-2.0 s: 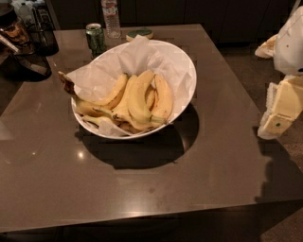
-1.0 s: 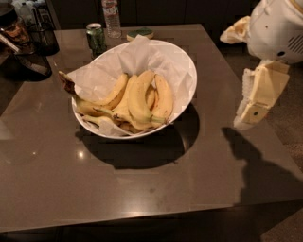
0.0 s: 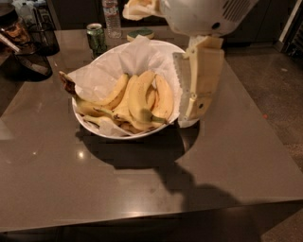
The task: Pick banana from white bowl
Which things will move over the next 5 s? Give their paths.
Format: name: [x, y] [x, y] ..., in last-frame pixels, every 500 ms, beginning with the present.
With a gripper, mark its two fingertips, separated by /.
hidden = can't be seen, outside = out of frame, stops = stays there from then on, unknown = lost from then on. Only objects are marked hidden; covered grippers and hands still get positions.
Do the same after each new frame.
robot gripper: [125, 15]/[183, 125] [102, 26]/[156, 117] [99, 42]/[139, 111] [105, 52]/[138, 113] [100, 49]/[139, 108] [92, 43]/[140, 99] [80, 29]/[135, 86] [83, 39]/[132, 96] [84, 44]/[131, 100] [87, 37]/[136, 94] [91, 29]/[143, 87]

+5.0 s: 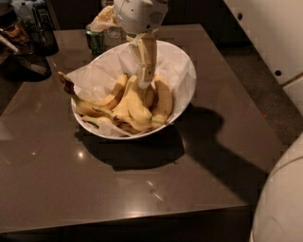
yellow banana: [140, 99] [140, 99] [138, 100] [136, 100] [135, 101] [126, 99] [116, 96] [114, 95] [114, 95] [110, 94] [93, 90]
white paper-lined bowl: [134, 89] [134, 89] [134, 89] [134, 89] [134, 89] [131, 88] [127, 86] stops
robot gripper: [91, 29]/[143, 87] [93, 41]/[145, 98] [89, 50]/[144, 104] [86, 55]/[142, 104] [89, 60]/[142, 104] [99, 75]/[133, 102] [108, 84]/[123, 99] [107, 84]/[121, 98] [107, 83]/[121, 97] [100, 73]/[113, 85] [73, 55]/[81, 56]

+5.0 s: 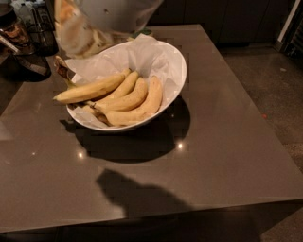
robot gripper: [73, 55]/[81, 56] [65, 51]/[72, 52] [61, 39]/[74, 52] [63, 22]/[86, 55] [83, 9]/[117, 64] [96, 0]/[138, 72] [95, 0]/[136, 78] [81, 4]/[124, 76] [62, 15]/[113, 81] [67, 30]/[112, 90] [73, 45]/[111, 98]

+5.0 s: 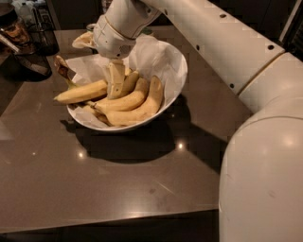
robot gripper: [73, 45]/[111, 98] [79, 45]/[111, 98] [83, 49]/[109, 97] [82, 36]/[107, 87] [77, 22]/[107, 83] [73, 15]/[106, 84] [73, 18]/[101, 87] [74, 20]/[96, 91] [77, 23]/[94, 97] [80, 27]/[94, 100] [83, 26]/[93, 99]

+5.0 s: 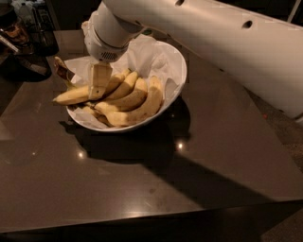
yellow banana: [92, 91] [92, 91] [92, 91] [92, 87] [89, 78] [87, 71] [86, 72] [86, 72] [85, 74] [83, 79] [79, 88]
white paper-lined bowl: [126, 86] [126, 86] [126, 86] [125, 86] [121, 83] [118, 81] [117, 81] [118, 80] [117, 80] [115, 82] [112, 85]
robot gripper: [83, 26]/[93, 99] [87, 28]/[96, 100] [90, 36]/[98, 101] [92, 47]/[98, 97] [94, 57]/[96, 85] [94, 65]/[94, 78] [93, 66]/[93, 78] [93, 65]/[93, 77] [92, 66]/[93, 78] [84, 56]/[94, 91] [77, 35]/[97, 97]

